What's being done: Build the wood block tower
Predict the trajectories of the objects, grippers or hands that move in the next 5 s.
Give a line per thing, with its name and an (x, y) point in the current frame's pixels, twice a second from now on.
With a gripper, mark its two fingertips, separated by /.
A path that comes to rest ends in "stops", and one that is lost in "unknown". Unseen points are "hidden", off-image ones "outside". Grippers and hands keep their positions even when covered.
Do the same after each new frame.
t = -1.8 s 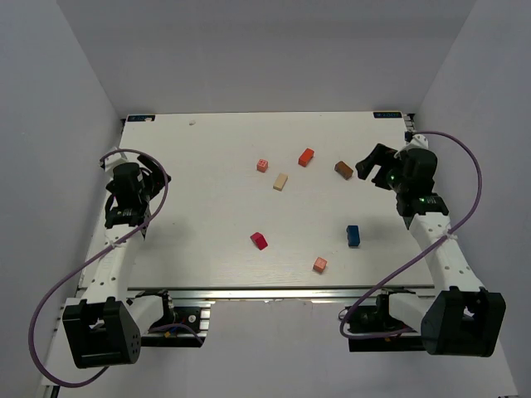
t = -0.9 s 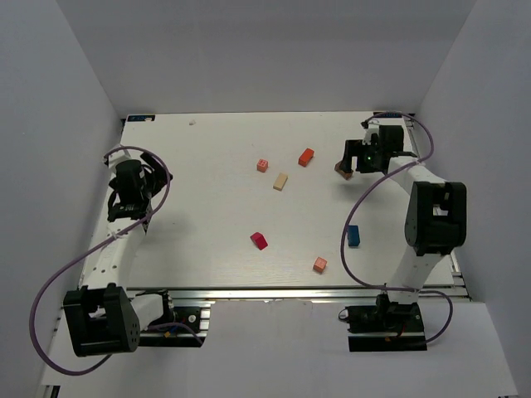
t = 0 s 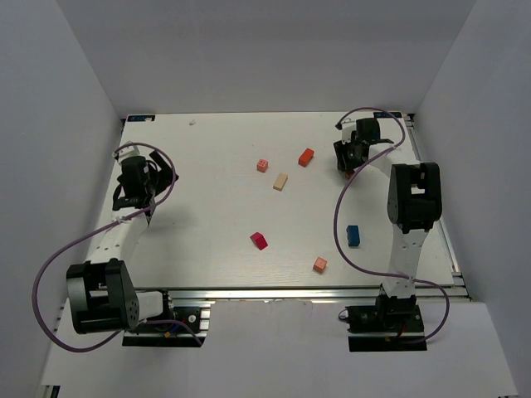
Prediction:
brown rectangular block: (346, 169) (334, 179) (324, 193) (314, 207) (312, 211) stops
right gripper: (340, 169)/(351, 167) (327, 182)/(339, 176) (320, 196)/(328, 189) (313, 211)/(316, 202) (314, 213)/(308, 202) (307, 174)/(314, 165) (298, 143)/(315, 145) (296, 141)/(314, 147) (294, 147)/(316, 156) (297, 152)/(315, 159) (298, 164)/(308, 167)

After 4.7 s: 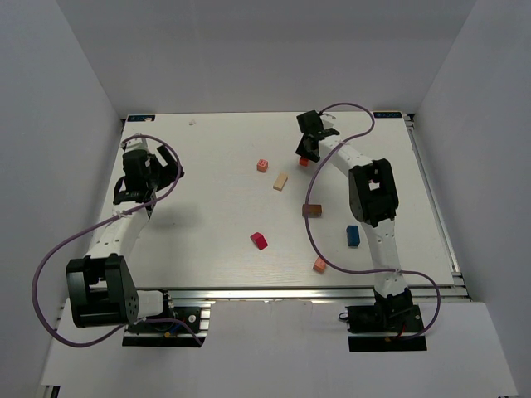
orange-red rectangular block: (305, 158) (299, 174) (293, 191) (292, 199) (292, 203) (293, 207) stops
right gripper: (299, 153)/(314, 160) (296, 175)/(303, 173) (294, 196)/(293, 186) (294, 205)/(290, 193) (294, 208)/(290, 196) (294, 212)/(290, 200) (295, 214)/(291, 203) stops

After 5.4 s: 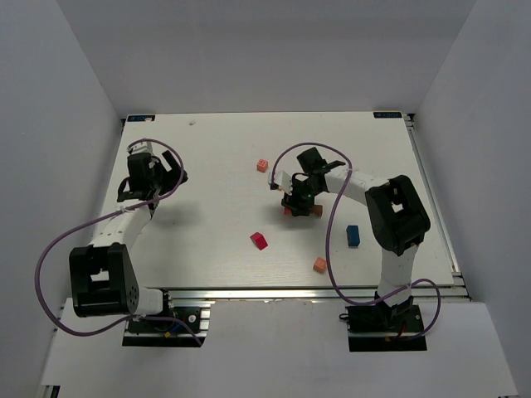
left gripper: (164, 152)/(187, 177) (165, 152)/(188, 178) (166, 153)/(189, 178) (168, 153)/(191, 179) (168, 153)/(192, 179) (170, 153)/(192, 179) (173, 153)/(195, 179) (176, 152)/(197, 178) stops
right gripper: (296, 216)/(291, 204) (297, 215)/(292, 204) (297, 214)/(292, 203) (299, 214)/(293, 203) (299, 214)/(294, 203) (300, 215)/(294, 203) (300, 213)/(291, 202) (299, 210)/(288, 201) (297, 208)/(284, 199) (293, 205)/(278, 196) (291, 203)/(275, 195)

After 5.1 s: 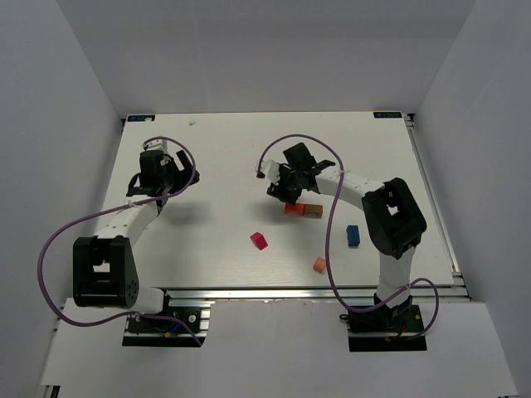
left gripper: (178, 152)/(199, 178) (178, 152)/(199, 178) (178, 152)/(199, 178) (172, 148)/(196, 175) (172, 153)/(197, 178) (173, 156)/(199, 179) (176, 157)/(202, 178) (180, 156)/(207, 177) stops
right gripper: (291, 203)/(275, 195) (293, 204)/(276, 196) (288, 201)/(267, 188) (292, 176)/(276, 158) (308, 185)/(323, 184) (320, 200)/(336, 201) (327, 200)/(345, 202) (326, 227)/(345, 228) (315, 252)/(336, 252) (314, 257)/(333, 260) (315, 259)/(330, 262)

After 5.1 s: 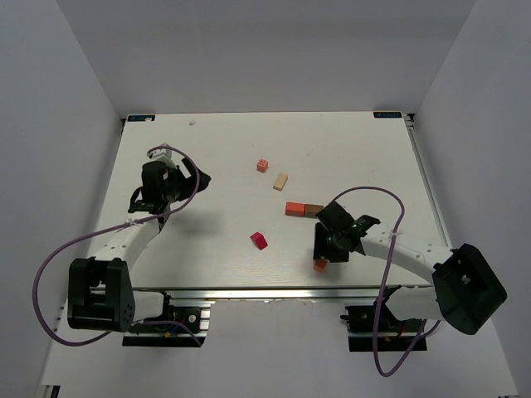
plain salmon cube: (319, 265) (320, 265) (319, 261) (300, 242) (288, 229) hidden hidden hidden hidden hidden (285, 240)
left gripper: (183, 158)/(210, 179) (183, 158)/(210, 179) (183, 158)/(210, 179) (227, 174)/(253, 201) (263, 191)/(285, 218) (285, 210)/(297, 226) (291, 213)/(295, 225) (294, 217)/(288, 227) (294, 230)/(292, 239) (293, 231)/(291, 243) (288, 220)/(288, 238)
right gripper: (315, 260)/(330, 262) (315, 262)/(329, 264) (314, 260)/(326, 261) (297, 245)/(307, 239) (286, 235)/(296, 223) (287, 235)/(298, 222) (290, 234)/(304, 220) (306, 235)/(323, 226) (331, 237)/(348, 243) (331, 237)/(347, 242) (324, 234)/(341, 236)

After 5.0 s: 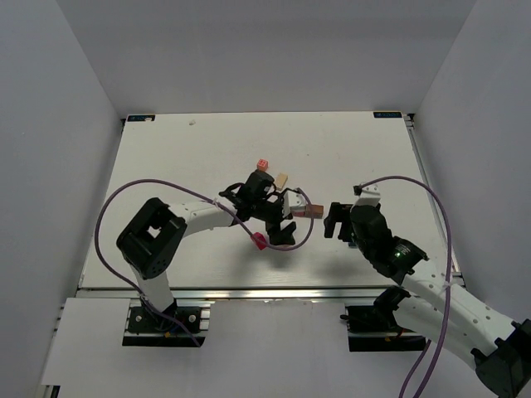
plain salmon cube: (285, 240) (285, 240) (285, 240) (285, 240) (285, 240) (285, 237) (282, 225) (282, 212) (300, 202) stops
left gripper: (295, 225)/(292, 243) (231, 172)/(247, 191) (193, 171)/(207, 197) (195, 174)/(209, 201) (197, 175)/(211, 202) stops
right gripper: (327, 237)/(344, 240) (299, 204)/(312, 197) (300, 202)/(288, 158) (304, 241)/(297, 224) (293, 244)/(287, 232) (289, 240)/(284, 230) (285, 229)/(280, 219) (284, 216)/(278, 206) (303, 206)/(296, 196) stops

